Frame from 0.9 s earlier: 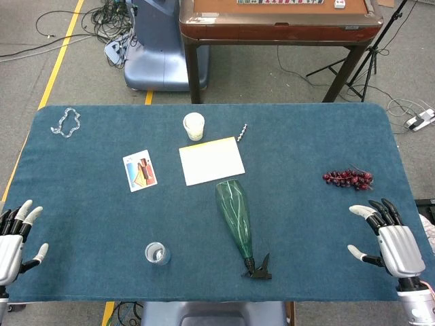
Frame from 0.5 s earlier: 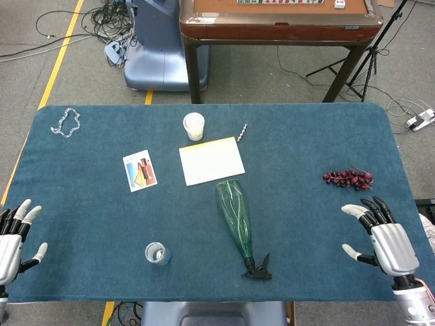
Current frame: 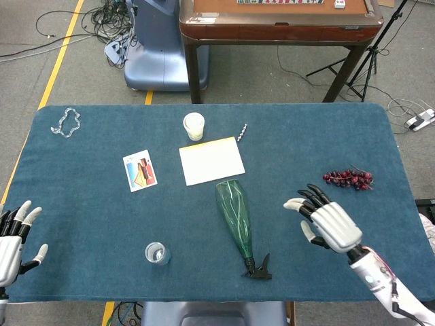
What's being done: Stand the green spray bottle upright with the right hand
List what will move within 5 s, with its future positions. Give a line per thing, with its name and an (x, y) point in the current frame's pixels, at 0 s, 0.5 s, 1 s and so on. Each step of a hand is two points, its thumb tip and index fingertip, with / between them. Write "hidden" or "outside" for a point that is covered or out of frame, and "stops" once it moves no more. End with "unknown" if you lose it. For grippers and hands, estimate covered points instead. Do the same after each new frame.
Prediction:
green spray bottle: (239, 223) (239, 223) (239, 223) (250, 228) (258, 230) (260, 230) (260, 230) (260, 230) (262, 228) (263, 218) (271, 207)
left robot hand: (46, 246)/(40, 209) (37, 249)/(29, 212) (32, 253)/(24, 216) (33, 253)/(26, 217) (37, 252)/(31, 217) (35, 252)/(30, 217) (37, 252)/(31, 217) (38, 253)/(32, 218) (35, 253)/(30, 218) (37, 252)/(32, 217) (41, 251)/(36, 215)
right robot hand: (303, 223)/(285, 205) (239, 209)/(221, 200) (215, 205)/(199, 198) (236, 202)/(222, 194) (264, 213)/(244, 188) (260, 244)/(232, 230) (256, 248)/(238, 241) (254, 250)/(242, 249) (256, 247)/(243, 243) (257, 233)/(244, 219) (268, 215)/(263, 194)

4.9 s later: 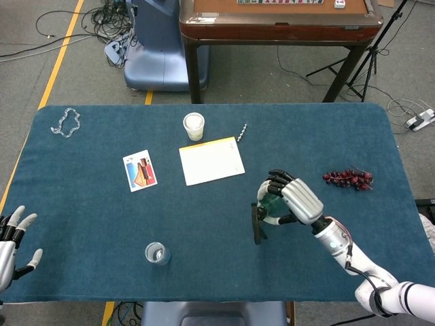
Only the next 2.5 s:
green spray bottle: (269, 211) (277, 194) (274, 194) (271, 194) stops
right robot hand: (265, 219)/(260, 198) (278, 198)/(277, 178) (274, 199)/(271, 173) (272, 201)/(268, 167) (283, 208)/(284, 162) (313, 214)/(315, 172)

